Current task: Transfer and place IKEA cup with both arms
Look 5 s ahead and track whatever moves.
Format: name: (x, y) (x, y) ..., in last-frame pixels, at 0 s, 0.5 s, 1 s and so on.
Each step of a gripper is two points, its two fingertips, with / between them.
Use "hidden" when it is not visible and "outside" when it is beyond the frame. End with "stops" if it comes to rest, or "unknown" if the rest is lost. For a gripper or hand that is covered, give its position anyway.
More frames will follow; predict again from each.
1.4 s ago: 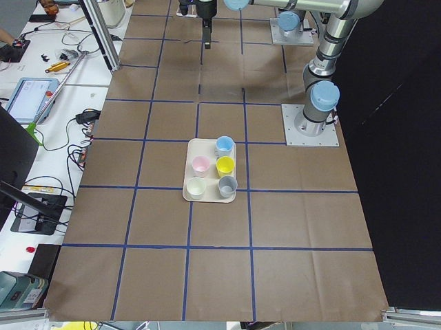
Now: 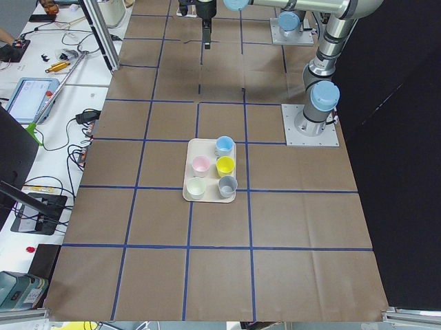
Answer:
robot's left gripper: (208, 49)/(208, 36) (208, 49)/(208, 36) (208, 49)/(208, 35) (209, 46)/(210, 30) (211, 36)/(208, 15) (206, 25)/(201, 1) (202, 9)/outside outside outside outside outside

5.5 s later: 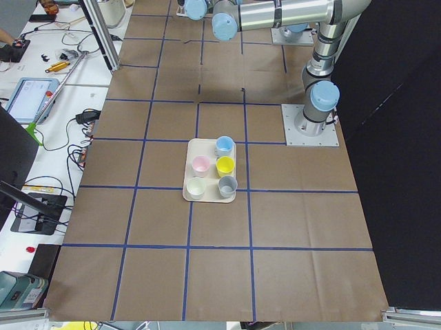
light blue cup: hidden hidden hidden hidden hidden (203, 38) (201, 63) (199, 99) (199, 119) (198, 140) (199, 146)
robot's left gripper: outside outside outside outside outside (204, 8)/(203, 7) (204, 59)/(203, 58) (198, 102)/(198, 101) (195, 127)/(195, 127) (199, 139)/(199, 138) (203, 142)/(203, 141)

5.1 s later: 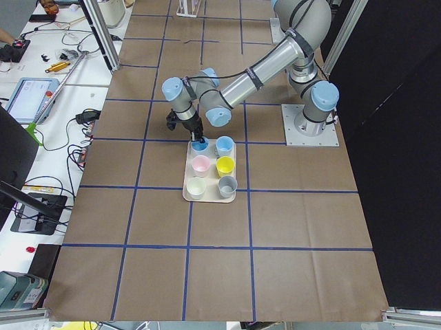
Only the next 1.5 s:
robot's left gripper: (203, 143)/(203, 141) (200, 144)/(202, 132) (196, 114)/(200, 99) (198, 66)/(201, 52)

